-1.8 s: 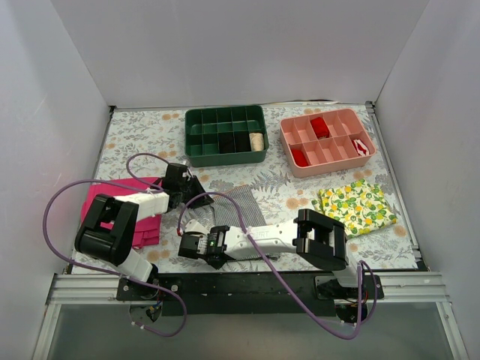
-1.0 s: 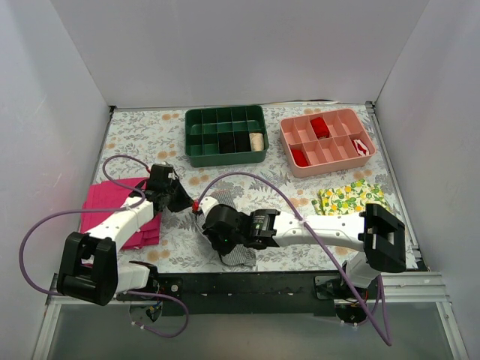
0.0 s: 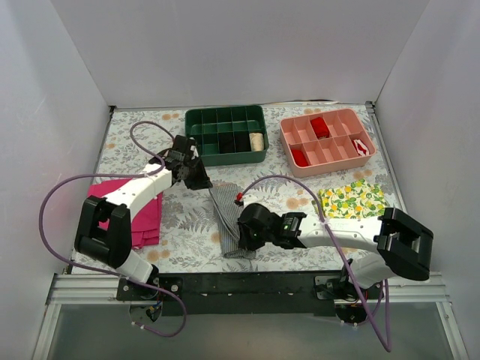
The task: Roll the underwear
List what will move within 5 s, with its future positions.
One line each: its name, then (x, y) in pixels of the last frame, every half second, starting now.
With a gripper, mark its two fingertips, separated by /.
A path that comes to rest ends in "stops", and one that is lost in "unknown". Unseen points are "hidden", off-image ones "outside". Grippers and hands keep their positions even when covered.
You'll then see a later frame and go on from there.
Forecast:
robot's left gripper: (209, 186)/(211, 185) (232, 186)/(234, 185) (232, 187)/(239, 185) (230, 178)/(246, 174) (216, 174)/(235, 169) (206, 191)/(223, 185) (205, 198)/(222, 192) (201, 199)/(222, 191) (195, 198)/(218, 188) stops
robot's right gripper: (240, 244)/(240, 244) (252, 245)/(252, 245) (253, 245)/(254, 245) (255, 233)/(265, 233) (245, 222)/(245, 222) (250, 232)/(250, 232) (256, 235)/(256, 235) (242, 197)/(242, 197) (240, 190)/(240, 190) (240, 189)/(240, 189) (237, 194)/(237, 194)

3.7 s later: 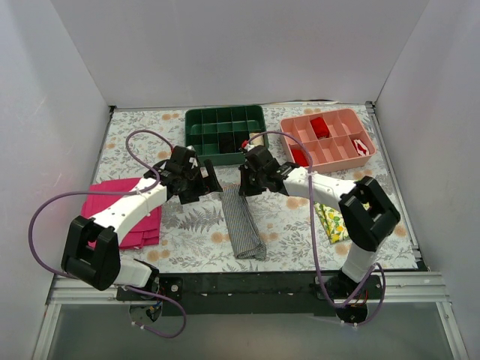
robot's left gripper: (199, 199)/(221, 189) (194, 199)/(217, 189) (193, 201)/(216, 191) (193, 201)/(216, 191) (192, 204)/(215, 194) (192, 203)/(215, 193) (192, 203)/(215, 193) (191, 204)/(214, 194) (191, 207)/(214, 196) (181, 206)/(205, 195) (178, 200)/(201, 189)
robot's right gripper: (240, 193)/(240, 193) (241, 190)/(241, 190) (239, 190)/(239, 190) (238, 197)/(238, 197) (239, 199)/(239, 199) (236, 188)/(236, 188) (236, 187)/(236, 187) (240, 179)/(254, 175) (255, 189)/(274, 184) (233, 192)/(252, 184) (234, 189)/(253, 179)

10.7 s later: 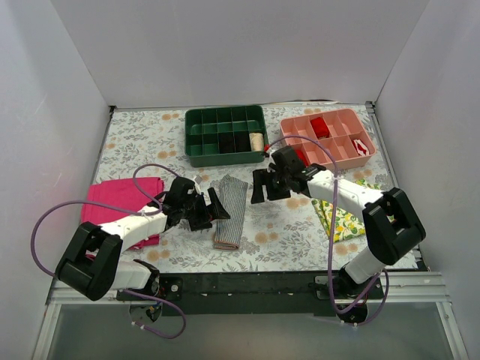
robot's left gripper: (212, 225)/(229, 217) (210, 225)/(228, 217) (209, 225)/(228, 217) (209, 226)/(228, 217) (209, 226)/(228, 217) (217, 229)/(228, 224) (220, 232)/(224, 230) (216, 226)/(218, 225) (208, 226)/(223, 220) (217, 230)/(224, 227) (220, 230)/(221, 229)
robot's right gripper: (251, 201)/(268, 199) (230, 191)/(244, 191) (226, 183)/(239, 183) (231, 187)/(246, 187) (230, 179)/(246, 174) (248, 194)/(265, 187) (258, 209)/(274, 202) (261, 216)/(277, 209) (261, 217)/(277, 210) (260, 218)/(276, 211) (255, 232)/(270, 219)

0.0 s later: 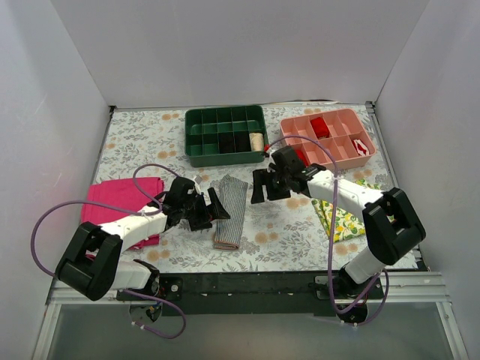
robot's left gripper: (212, 225)/(229, 217) (210, 225)/(228, 217) (209, 225)/(228, 217) (209, 226)/(228, 217) (209, 226)/(228, 217) (217, 229)/(228, 224) (220, 232)/(224, 230) (216, 226)/(218, 225) (208, 226)/(223, 220) (217, 230)/(224, 227) (220, 230)/(221, 229)
robot's right gripper: (251, 201)/(268, 199) (230, 191)/(244, 191) (226, 183)/(239, 183) (231, 187)/(246, 187) (230, 179)/(246, 174) (248, 194)/(265, 187) (258, 209)/(274, 202) (261, 216)/(277, 209) (261, 217)/(277, 210) (260, 218)/(276, 211) (255, 232)/(270, 219)

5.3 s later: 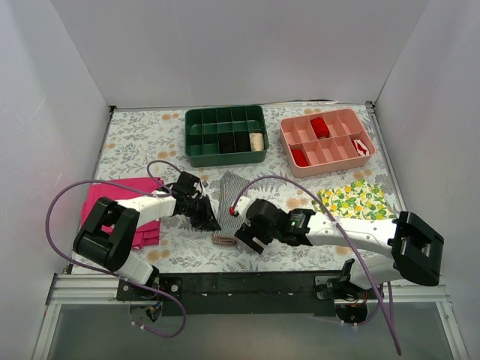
robot's left gripper: (218, 229)/(219, 228) (218, 229)/(219, 228) (218, 229)/(219, 229) (218, 229)/(219, 229) (216, 228)/(218, 227) (199, 220)/(213, 214) (197, 224)/(210, 216) (199, 223)/(212, 215) (200, 224)/(213, 216) (207, 225)/(216, 219) (209, 231)/(218, 227)
robot's right gripper: (251, 242)/(263, 221) (237, 250)/(243, 226) (232, 250)/(236, 229) (232, 243)/(234, 232) (227, 242)/(228, 236) (225, 245)/(226, 239) (225, 237)/(226, 232) (228, 235)/(229, 232) (231, 229)/(232, 227) stops

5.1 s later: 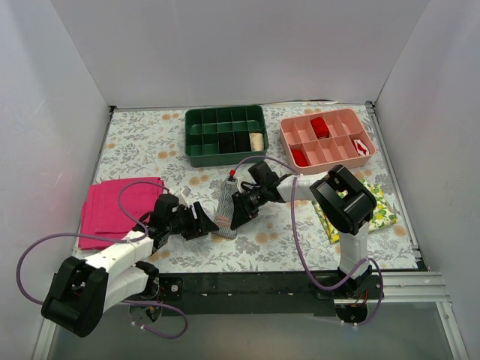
robot's left gripper: (208, 231)/(218, 227) (211, 226)/(220, 222) (213, 224)/(221, 220) (212, 223)/(223, 218) (214, 223)/(222, 218) (219, 221)/(222, 219) (220, 220)/(222, 219) (219, 221)/(222, 219) (219, 221)/(222, 219) (216, 223)/(222, 221) (207, 230)/(220, 223)
robot's right gripper: (231, 227)/(232, 226) (230, 228)/(234, 224) (229, 226)/(233, 223) (231, 223)/(233, 222) (231, 223)/(232, 222) (229, 222)/(235, 218) (239, 212)/(249, 202) (233, 221)/(242, 212) (232, 224)/(238, 218) (232, 225)/(233, 224) (234, 230)/(234, 230)

